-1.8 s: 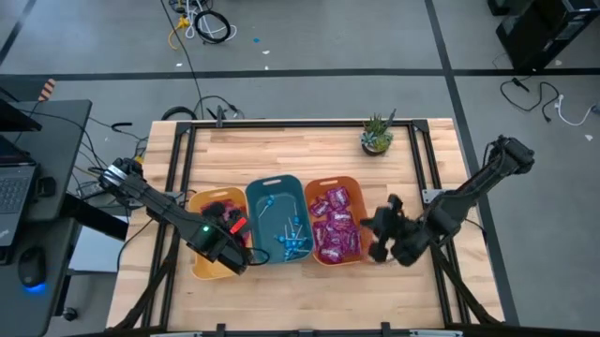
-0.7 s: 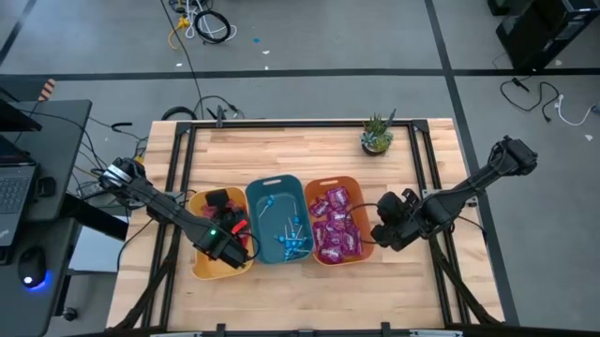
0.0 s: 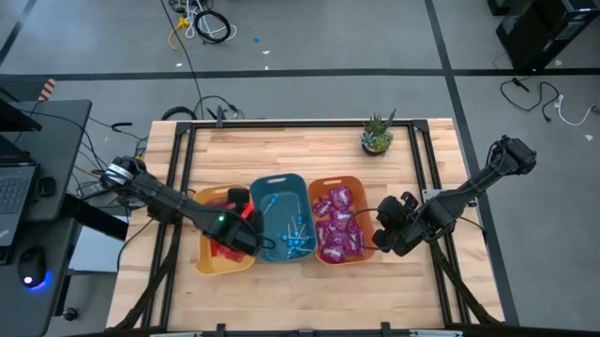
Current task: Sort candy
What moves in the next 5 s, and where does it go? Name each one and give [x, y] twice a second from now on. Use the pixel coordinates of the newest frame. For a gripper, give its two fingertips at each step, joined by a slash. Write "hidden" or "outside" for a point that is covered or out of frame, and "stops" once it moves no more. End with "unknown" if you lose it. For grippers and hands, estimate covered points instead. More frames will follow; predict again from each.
robot's left gripper: [251, 213]/[251, 213] [257, 206]/[257, 206] [264, 216]/[264, 216] [263, 262]/[263, 262] [257, 269]/[257, 269] [257, 273]/[257, 273] [257, 273]/[257, 273] [248, 275]/[248, 275] [241, 279]/[241, 279] [244, 273]/[244, 273] [243, 268]/[243, 268]
robot's right gripper: [378, 219]/[378, 219] [378, 219]/[378, 219] [373, 227]/[373, 227] [372, 278]/[372, 278] [357, 268]/[357, 268] [352, 265]/[352, 265] [349, 260]/[349, 260] [356, 272]/[356, 272] [372, 277]/[372, 277] stops

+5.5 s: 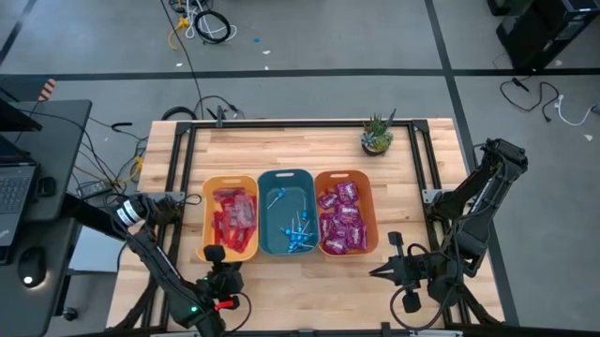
robot's left gripper: [241, 262]/[241, 262] [242, 262]/[242, 262] [249, 276]/[249, 276] [255, 281]/[255, 281] [262, 261]/[262, 261] [261, 260]/[261, 260] [262, 260]/[262, 260] [262, 262]/[262, 262] [277, 277]/[277, 277] [318, 292]/[318, 292] [328, 272]/[328, 272]
robot's right gripper: [371, 275]/[371, 275] [370, 274]/[370, 274] [377, 248]/[377, 248] [386, 243]/[386, 243] [375, 238]/[375, 238] [393, 223]/[393, 223] [380, 241]/[380, 241] [387, 240]/[387, 240] [383, 244]/[383, 244] [355, 267]/[355, 267] [342, 261]/[342, 261]

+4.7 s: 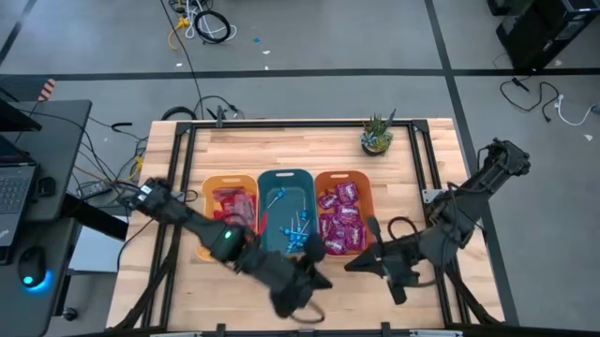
robot's left gripper: [331, 285]/[331, 285] [325, 267]/[325, 267] [298, 242]/[298, 242] [283, 215]/[283, 215] [249, 214]/[249, 214] [242, 219]/[242, 219] [245, 213]/[245, 213] [245, 216]/[245, 216] [244, 214]/[244, 214] [226, 211]/[226, 211] [233, 222]/[233, 222]
robot's right gripper: [347, 271]/[347, 271] [342, 255]/[342, 255] [358, 228]/[358, 228] [362, 190]/[362, 190] [378, 191]/[378, 191] [381, 194]/[381, 194] [378, 197]/[378, 197] [375, 199]/[375, 199] [373, 189]/[373, 189] stops

